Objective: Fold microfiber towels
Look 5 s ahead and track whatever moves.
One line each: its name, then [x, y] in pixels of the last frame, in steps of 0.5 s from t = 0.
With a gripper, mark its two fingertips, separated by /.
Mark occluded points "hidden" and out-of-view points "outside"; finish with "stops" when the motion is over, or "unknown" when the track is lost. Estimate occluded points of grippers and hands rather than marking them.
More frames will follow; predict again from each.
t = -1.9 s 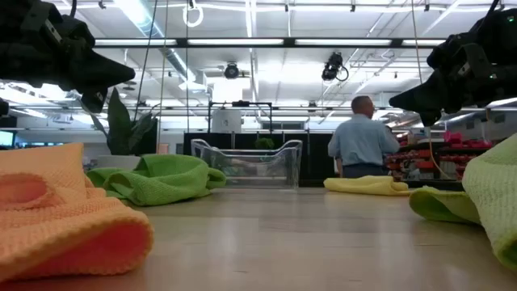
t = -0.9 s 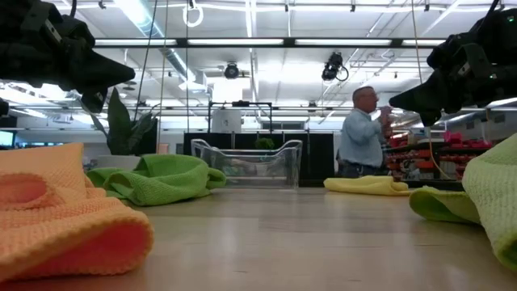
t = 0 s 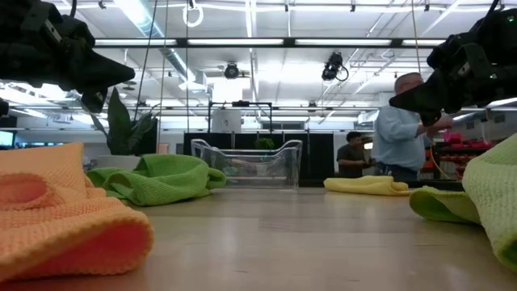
robot's left gripper: [136, 79]/[135, 77] [136, 79]/[135, 77] [137, 75]/[136, 72] [142, 80]/[142, 78] [143, 68]/[143, 64] [155, 58]/[155, 52] [206, 47]/[208, 42] [232, 73]/[235, 68] [233, 81]/[237, 76] stops
robot's right gripper: [390, 103]/[389, 103] [390, 103]/[389, 104] [390, 103]/[389, 103] [387, 90]/[387, 91] [384, 62]/[384, 64] [394, 84]/[395, 85] [385, 124]/[390, 126] [390, 154]/[398, 156] [388, 176]/[396, 178] [382, 178]/[389, 181] [381, 179]/[389, 181]

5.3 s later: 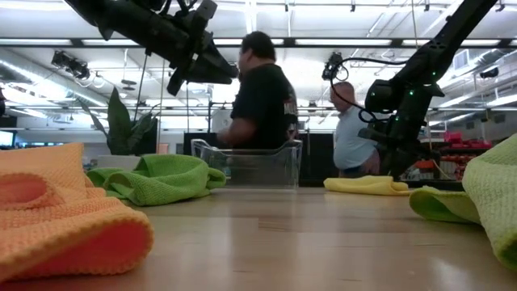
yellow microfiber towel: [367, 185] [367, 185] [367, 185] [365, 184] [359, 180] [354, 177] [354, 163] [379, 142] [433, 128] [470, 121] [458, 128]
robot's left gripper: [232, 83]/[236, 77] [230, 87]/[234, 81] [228, 91]/[233, 84] [227, 92]/[232, 86] [227, 92]/[232, 86] [227, 92]/[232, 86] [228, 93]/[232, 88] [250, 81]/[253, 73] [299, 101]/[302, 93] [334, 128]/[337, 119] [349, 113]/[351, 102]
robot's right gripper: [381, 179]/[389, 181] [382, 179]/[390, 182] [383, 180]/[391, 182] [384, 182]/[393, 184] [373, 180]/[373, 180] [361, 163]/[361, 163] [371, 120]/[371, 120] [375, 61]/[375, 61] [441, 25]/[441, 25] outside [456, 26]/[456, 26]

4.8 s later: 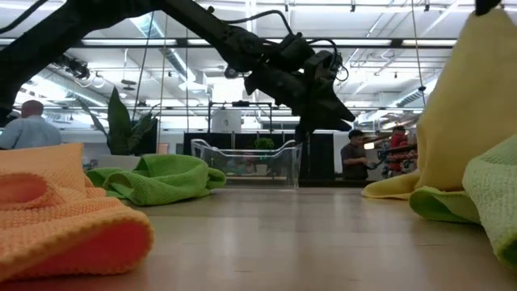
yellow microfiber towel: [472, 123] [437, 136] [401, 97] [416, 113] [418, 121] [380, 107] [386, 84] [376, 66] [361, 74] [357, 66] [356, 82]
robot's left gripper: [349, 129]/[352, 120] [350, 79]/[351, 68] [339, 78]/[344, 70] [326, 84]/[330, 77] [340, 73]/[343, 64] [328, 88]/[333, 79] [317, 123]/[323, 117] [336, 110]/[343, 105] [363, 66]/[372, 60] [338, 79]/[344, 76] [337, 80]/[342, 77]
robot's right gripper: [488, 14]/[488, 14] [424, 35]/[424, 35] outside outside outside [387, 0]/[387, 0] outside outside outside outside outside

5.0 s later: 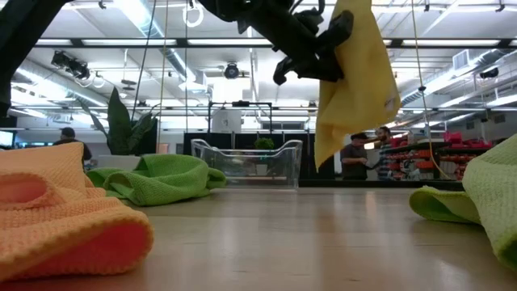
yellow microfiber towel: [356, 82] [334, 81] [335, 86] [317, 92] [334, 90] [382, 83] [430, 76] [419, 78] [425, 76] [407, 71] [405, 67]
robot's left gripper: [337, 80]/[342, 77] [322, 72]/[326, 70] [307, 47]/[313, 44] [315, 34]/[321, 31] [304, 52]/[307, 52] [289, 58]/[291, 57] [305, 64]/[306, 63] [334, 29]/[336, 25] [346, 43]/[350, 31] [361, 52]/[365, 37] [361, 46]/[363, 32]

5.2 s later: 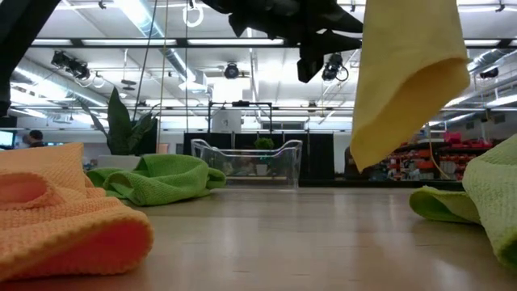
yellow microfiber towel: [406, 65] [402, 62] [401, 58] [400, 53] [410, 57] [432, 63] [438, 56] [443, 48] [451, 48] [441, 57] [439, 56]
robot's left gripper: [362, 46]/[364, 31] [361, 62]/[363, 48] [367, 59]/[369, 45] [378, 47]/[379, 41] [366, 66]/[366, 66] [368, 58]/[368, 53] [368, 57]/[368, 53] [368, 56]/[369, 53] [367, 44]/[367, 41] [367, 29]/[364, 14] [377, 24]/outside

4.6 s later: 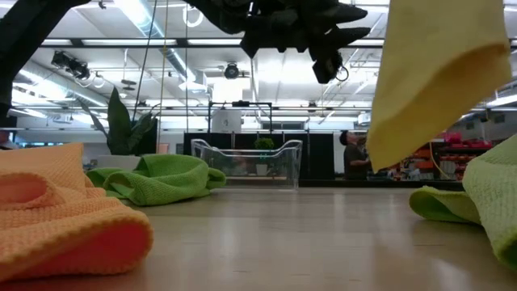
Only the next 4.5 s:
yellow microfiber towel: [438, 58] [440, 55] [442, 50] [439, 47] [434, 46] [436, 38] [424, 35] [397, 47] [366, 66] [335, 85]
robot's left gripper: [369, 29]/[365, 12] [380, 24]/outside [385, 52]/[385, 30] [387, 54]/[385, 30] [389, 48]/[387, 25] [400, 31]/[397, 7] [385, 42]/[385, 41] [359, 71]/[359, 71] [307, 67]/[307, 67] [272, 48]/[272, 48]

